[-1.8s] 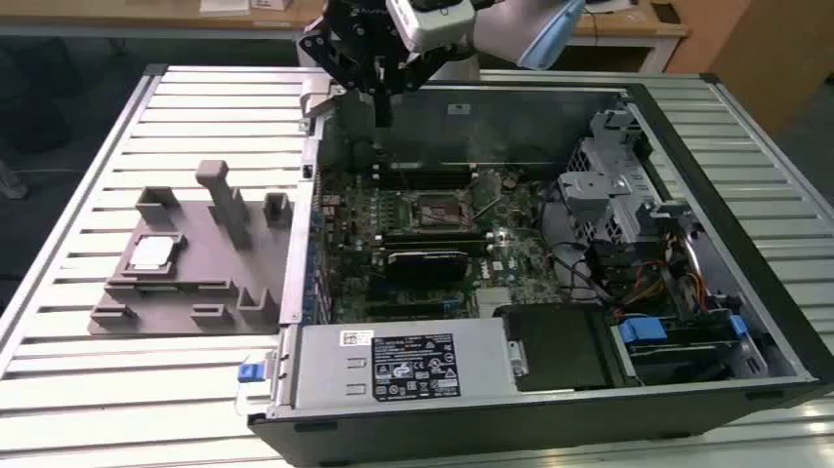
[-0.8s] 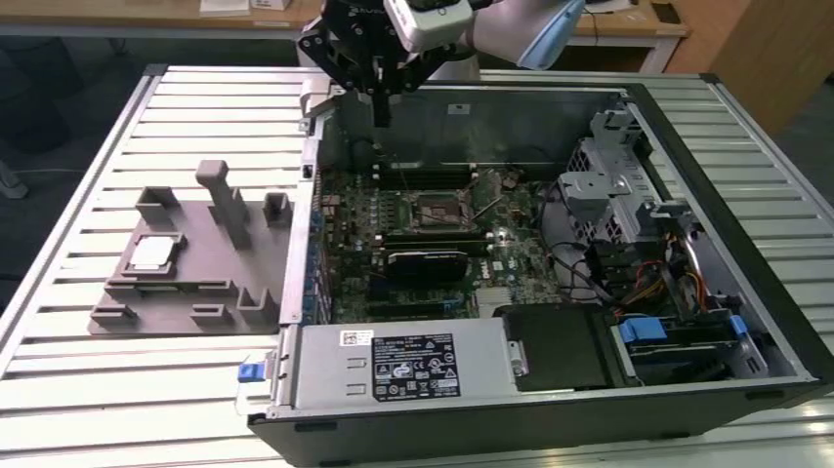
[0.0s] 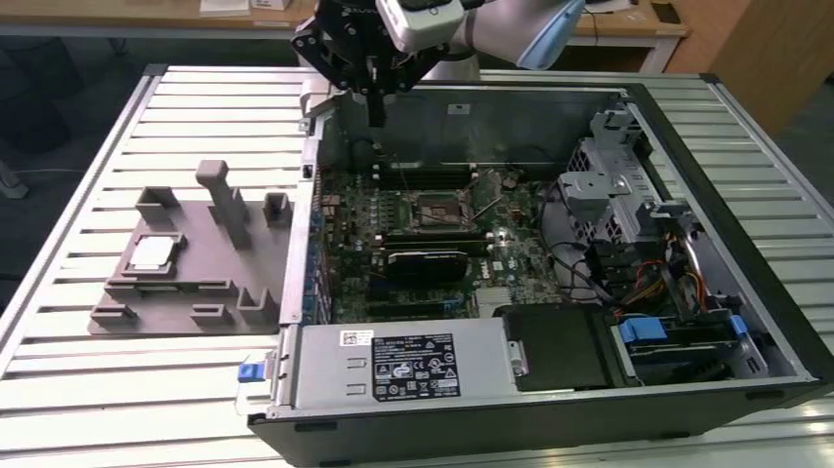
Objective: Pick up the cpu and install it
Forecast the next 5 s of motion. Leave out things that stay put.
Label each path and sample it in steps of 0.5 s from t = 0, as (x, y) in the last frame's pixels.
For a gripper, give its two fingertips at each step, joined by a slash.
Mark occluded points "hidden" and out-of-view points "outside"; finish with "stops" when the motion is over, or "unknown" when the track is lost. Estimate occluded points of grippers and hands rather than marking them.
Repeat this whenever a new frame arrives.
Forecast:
gripper: (379, 132)/(378, 132) (373, 132)/(372, 132) (367, 132)/(366, 132) (359, 132)/(358, 132) (351, 132)/(351, 132) (341, 132)/(341, 132) (332, 132)/(331, 132) (322, 132)/(322, 132) (312, 132)/(311, 132) (304, 132)/(303, 132) (292, 132)/(292, 132)

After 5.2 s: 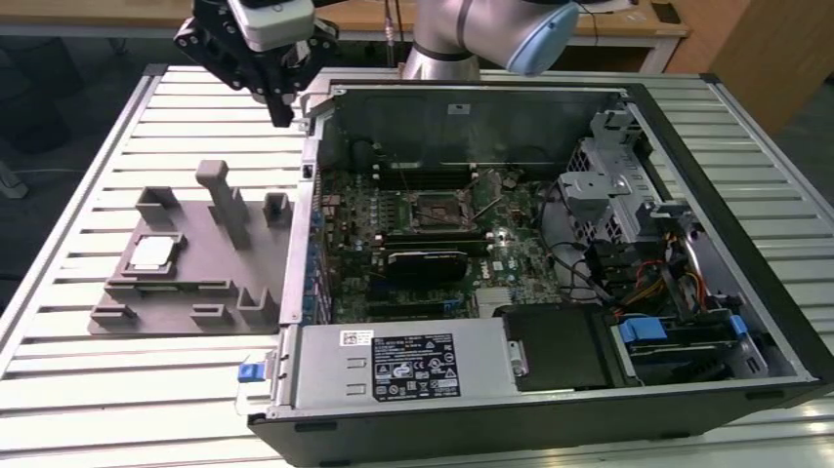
gripper: (287, 132)/(287, 132) (275, 132)/(275, 132) (263, 132)/(262, 132) (249, 131)/(249, 131) (234, 131)/(233, 131) (219, 131)/(218, 131) (205, 131)/(205, 131) (192, 131)/(191, 131) (176, 131)/(175, 131) (168, 134)/(167, 134) (168, 141)/(168, 141)

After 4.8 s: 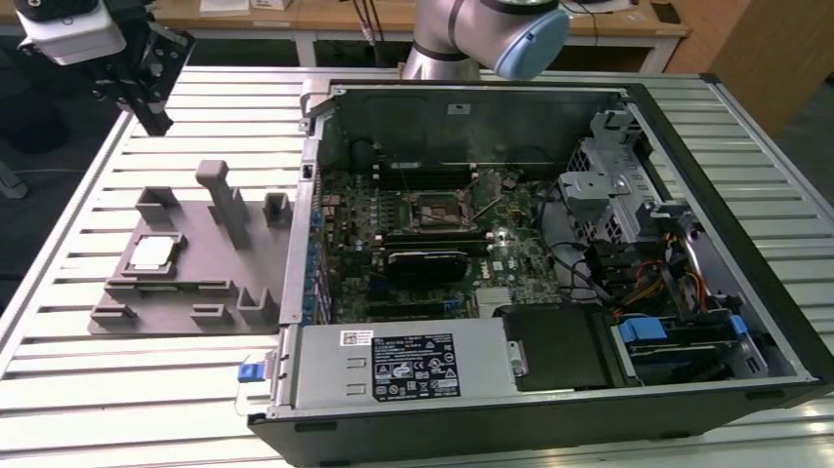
gripper: (168, 138)/(167, 138) (168, 145)/(168, 145) (169, 152)/(169, 152) (170, 158)/(170, 158) (170, 162)/(170, 162) (170, 165)/(169, 165) (170, 169)/(169, 169) (169, 172)/(169, 172) (169, 175)/(168, 175) (168, 179)/(168, 179) (167, 183)/(166, 183)

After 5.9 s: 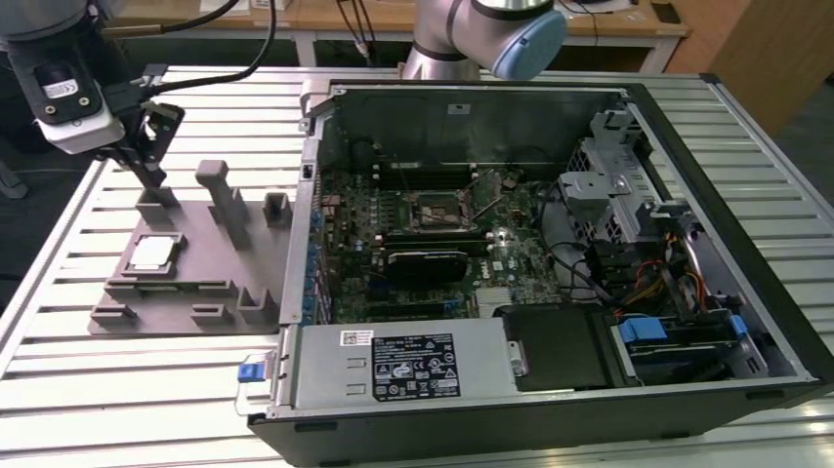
gripper: (162, 189)/(161, 189) (158, 192)/(158, 192) (155, 195)/(154, 195) (154, 195)/(153, 195) (152, 195)/(151, 195) (148, 195)/(148, 195) (142, 196)/(142, 196) (136, 198)/(135, 198) (133, 202)/(133, 202) (135, 206)/(134, 206) (137, 211)/(136, 211)

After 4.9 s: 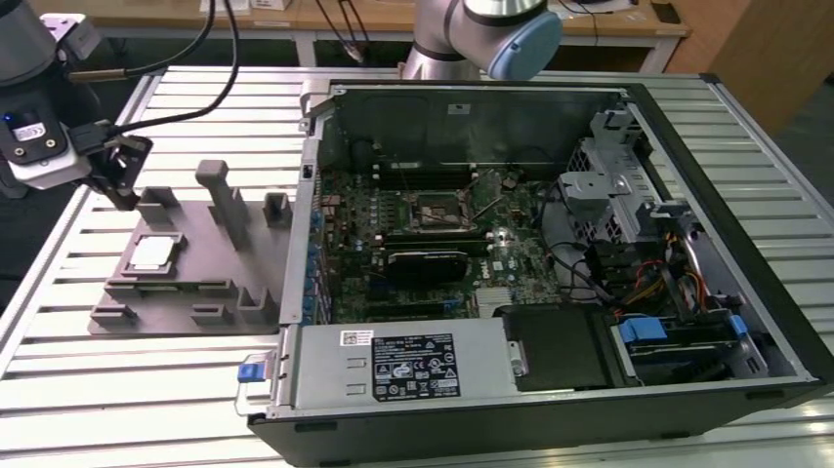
gripper: (136, 210)/(136, 210) (138, 215)/(138, 215) (139, 219)/(138, 219) (139, 224)/(138, 224) (140, 231)/(139, 231) (142, 237)/(141, 237) (144, 242)/(144, 242) (149, 245)/(148, 245) (152, 249)/(152, 249) stops

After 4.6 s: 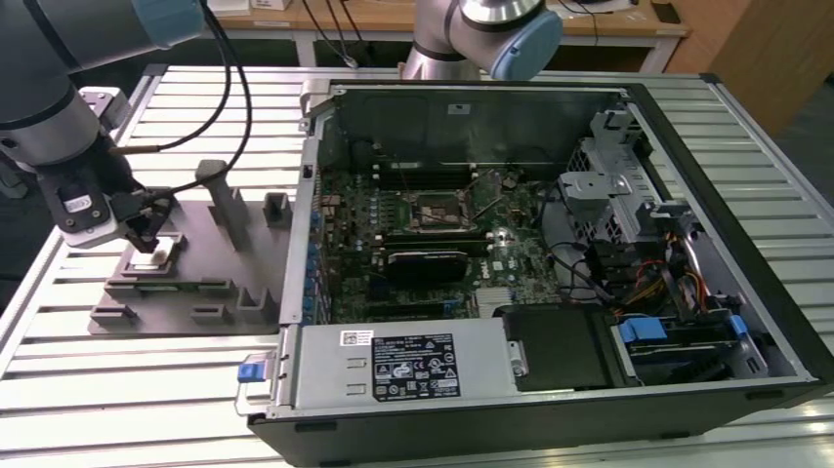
gripper: (155, 251)/(155, 250) (155, 251)/(155, 251) (162, 251)/(149, 251) (169, 251)/(142, 250) (175, 251)/(134, 249) (177, 252)/(134, 250) stops

